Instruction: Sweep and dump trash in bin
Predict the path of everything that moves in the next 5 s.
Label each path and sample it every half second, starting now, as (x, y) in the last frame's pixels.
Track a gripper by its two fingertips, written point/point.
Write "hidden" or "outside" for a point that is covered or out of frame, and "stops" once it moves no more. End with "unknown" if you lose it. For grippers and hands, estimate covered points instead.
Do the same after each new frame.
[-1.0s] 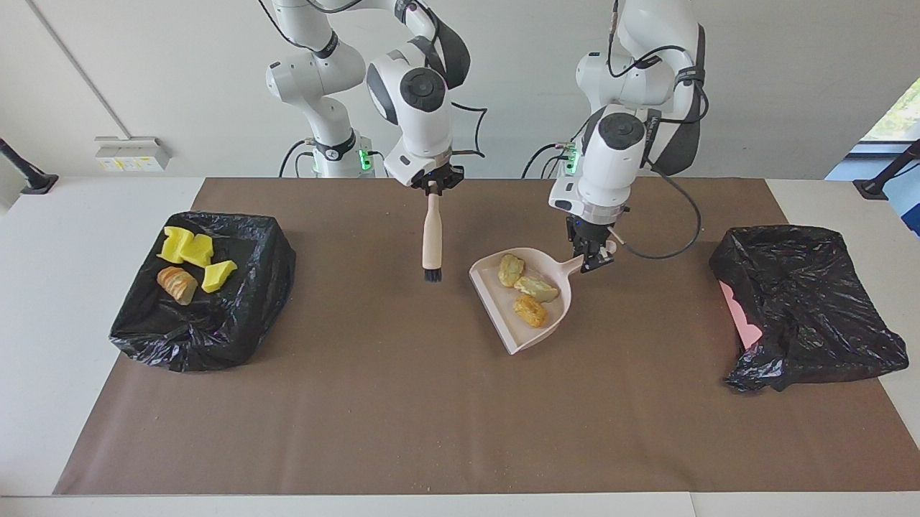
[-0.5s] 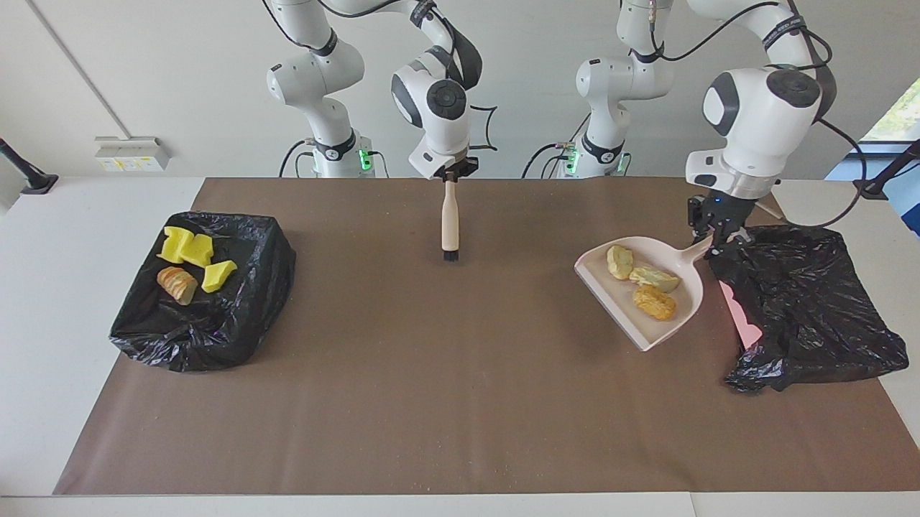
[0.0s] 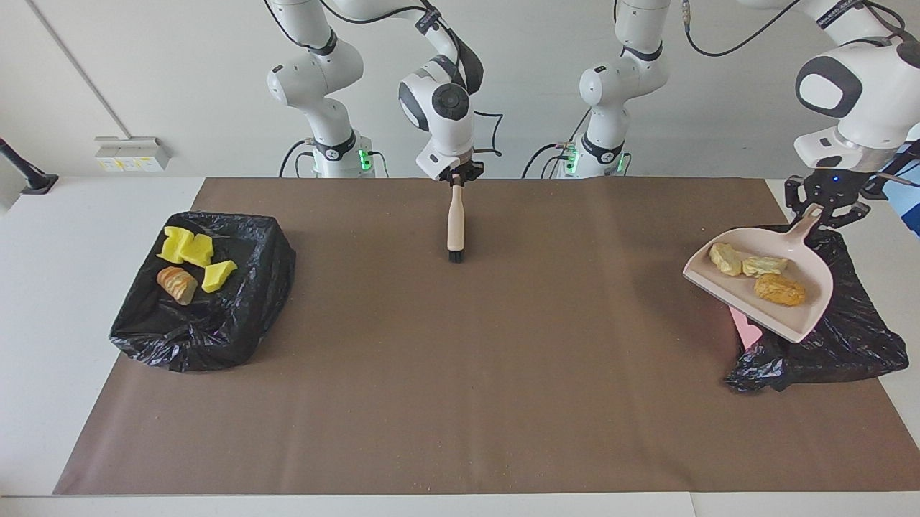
pink dustpan: (762, 279) (824, 265) (859, 249) (871, 236) (865, 231) (786, 274) (680, 316) (582, 342) (509, 345) (479, 350) (471, 350)
yellow-orange pastry piece: (726, 258) (777, 250) (802, 237) (766, 254) (766, 254) hidden (766, 254) stops
pale yellow pastry piece: (765, 266) (825, 252) (844, 240) (802, 243) (805, 244) hidden (802, 243) stops
golden oval nugget: (779, 290) (835, 276) (848, 266) (811, 286) (811, 286) hidden (811, 286) stops
robot's left gripper: (796, 226)/(812, 233) (885, 205)/(902, 211) outside outside outside (838, 215)/(853, 224) (702, 250)/(717, 256) (580, 277)/(594, 280) (502, 283)/(516, 284) (478, 289)/(492, 291) (467, 297)/(481, 298)
robot's right gripper: (453, 184)/(462, 184) (448, 186)/(468, 186) (433, 203)/(469, 204) (383, 217)/(425, 221) (324, 191)/(371, 198) (287, 171)/(336, 179) (218, 159)/(269, 163) (190, 162)/(241, 165) (222, 159)/(272, 159) (214, 162)/(264, 164) (206, 169)/(255, 171)

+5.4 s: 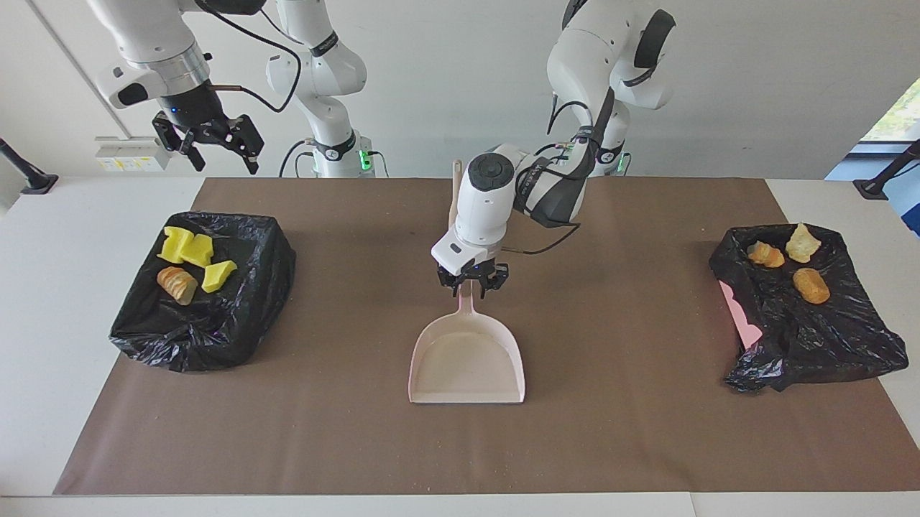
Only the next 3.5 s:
robot's left gripper: (456, 294)/(480, 296) (471, 291)/(513, 292) (582, 258)/(630, 262) (673, 224)/(723, 228) (713, 165)/(764, 170) (716, 167)/(767, 172) (717, 160)/(770, 165) (713, 157)/(766, 162)

